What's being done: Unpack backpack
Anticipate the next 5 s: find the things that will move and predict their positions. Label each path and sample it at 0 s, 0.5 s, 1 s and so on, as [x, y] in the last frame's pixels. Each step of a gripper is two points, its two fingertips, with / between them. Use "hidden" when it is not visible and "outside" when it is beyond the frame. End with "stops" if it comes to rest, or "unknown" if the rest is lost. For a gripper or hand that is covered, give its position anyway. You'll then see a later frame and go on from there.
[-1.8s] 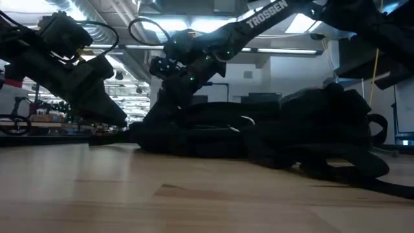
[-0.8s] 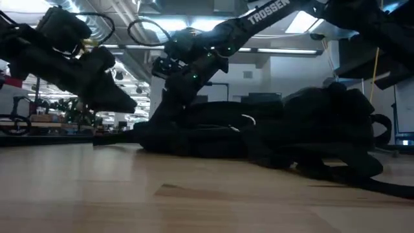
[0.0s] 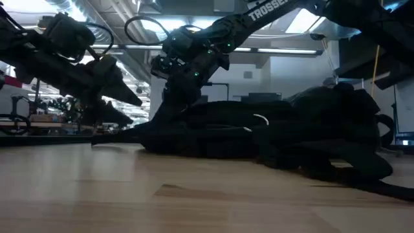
black backpack: [264, 129] [265, 129] [267, 129] [267, 129] [267, 129] [269, 129] [271, 129] [273, 129] [276, 129] [276, 129] [271, 129]
left gripper: [142, 104]/[133, 122] [149, 114]/[128, 129] [157, 122]/[130, 135] [157, 126]/[146, 133] [155, 126]/[148, 131] [156, 124]/[148, 131] [159, 122]/[148, 131] [162, 120]/[153, 129] [164, 119]/[159, 126] [160, 121]/[156, 126] [150, 122]/[146, 127]
right gripper: [149, 124]/[153, 127] [151, 124]/[154, 127] [153, 124]/[157, 127] [153, 124]/[157, 127] [153, 124]/[157, 126] [154, 120]/[158, 123] [156, 117]/[159, 119] [158, 115]/[161, 117] [164, 115]/[167, 117] [170, 116]/[174, 118] [177, 117]/[181, 118]

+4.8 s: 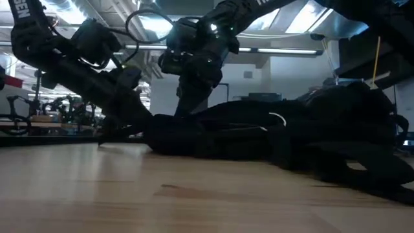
black backpack: [275, 129] [265, 129] [256, 129] [248, 129] [244, 128] [247, 127] stops
left gripper: [157, 122]/[153, 127] [141, 122]/[137, 127] [125, 122]/[122, 127] [120, 121]/[117, 126] [118, 118]/[116, 123] [123, 111]/[120, 116] stops
right gripper: [174, 118]/[178, 119] [182, 115]/[186, 116] [191, 112]/[195, 113] [215, 108]/[219, 109] [224, 100]/[228, 101] [208, 84]/[211, 86] [195, 77]/[209, 89] [193, 90]/[205, 100] [192, 99]/[205, 105] [193, 106]/[204, 109] [202, 108]/[206, 109]

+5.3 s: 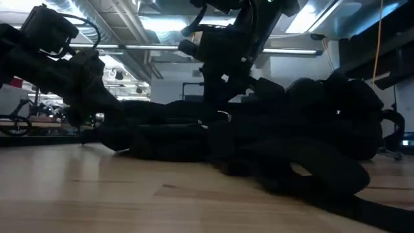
black backpack: [252, 127] [249, 127] [249, 127] [249, 127] [249, 127] [248, 127] [249, 127] [249, 127] [244, 128] [239, 128] [234, 127]
right gripper: [207, 109]/[211, 110] [239, 107]/[243, 108] [218, 98]/[222, 100] [202, 95]/[206, 97] [204, 109]/[208, 112] [205, 116]/[210, 118] [207, 115]/[211, 118] [208, 111]/[213, 114] [202, 105]/[210, 110] [196, 99]/[208, 106] [195, 88]/[205, 98]

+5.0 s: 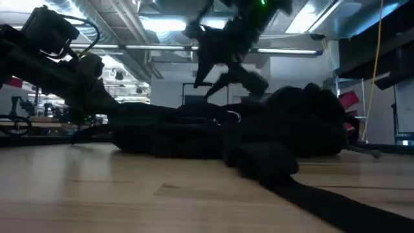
right gripper: [195, 88]/[205, 98] [207, 104]/[221, 107] [206, 105]/[218, 107] [205, 107]/[214, 108] [204, 108]/[211, 109] [206, 109]/[212, 109] [208, 109]/[212, 109] [216, 109]/[219, 109] [220, 108]/[225, 109] [202, 108]/[215, 109] [199, 109]/[210, 110]

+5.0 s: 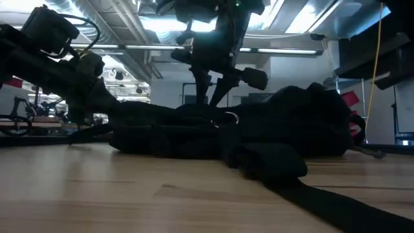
black backpack: [236, 127] [237, 127] [237, 127] [246, 127] [260, 129] [260, 129] [261, 129] [261, 129] [260, 129] [256, 129] [254, 129]
left gripper: [125, 108]/[122, 113] [127, 104]/[124, 109] [130, 100]/[126, 106] [139, 101]/[136, 107] [146, 117]/[142, 123] [146, 119]/[142, 124] [147, 118]/[143, 123] [147, 118]/[143, 123] [145, 120]/[141, 125] [137, 128]/[133, 133] [136, 129]/[131, 134]
right gripper: [199, 109]/[210, 110] [199, 108]/[210, 109] [198, 108]/[209, 109] [205, 106]/[214, 107] [216, 104]/[220, 105] [212, 116]/[216, 116] [219, 120]/[223, 120] [229, 121]/[234, 121] [240, 120]/[245, 120] [243, 119]/[247, 119] [206, 114]/[210, 115]

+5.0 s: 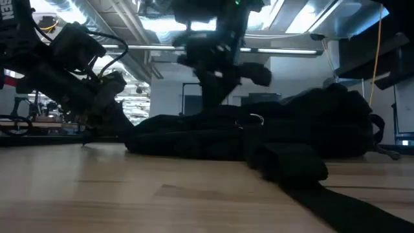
right gripper: [206, 114]/[210, 115] [206, 122]/[211, 122] [208, 123]/[213, 124] [210, 124]/[215, 125] [211, 125]/[216, 125] [213, 125]/[218, 126] [212, 127]/[217, 128] [212, 127]/[217, 128] [216, 127]/[221, 128] [218, 127]/[223, 128] [224, 127]/[229, 128]

